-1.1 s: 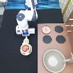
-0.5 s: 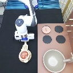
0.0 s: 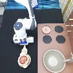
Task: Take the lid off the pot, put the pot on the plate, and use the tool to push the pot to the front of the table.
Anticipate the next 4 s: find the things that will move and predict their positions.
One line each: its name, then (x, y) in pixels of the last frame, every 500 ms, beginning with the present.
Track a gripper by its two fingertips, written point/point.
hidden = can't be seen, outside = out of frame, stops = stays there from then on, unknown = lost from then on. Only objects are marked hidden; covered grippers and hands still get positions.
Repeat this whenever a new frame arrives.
pink pot with two eggs: (23, 60) (23, 65) (22, 67) stops
cream plate: (25, 61) (24, 65) (24, 67) stops
cream slotted spatula: (25, 48) (24, 52) (24, 53) (24, 51) (25, 47) (26, 43) (27, 41) (28, 38) (29, 37)
gripper: (24, 44)/(26, 44) (24, 47)/(25, 47) (23, 48)/(25, 48) (23, 44)/(25, 44) (23, 39)/(25, 39) (24, 37)/(26, 37) (26, 36)/(28, 36) (28, 34)/(29, 34) (26, 31)/(30, 31)

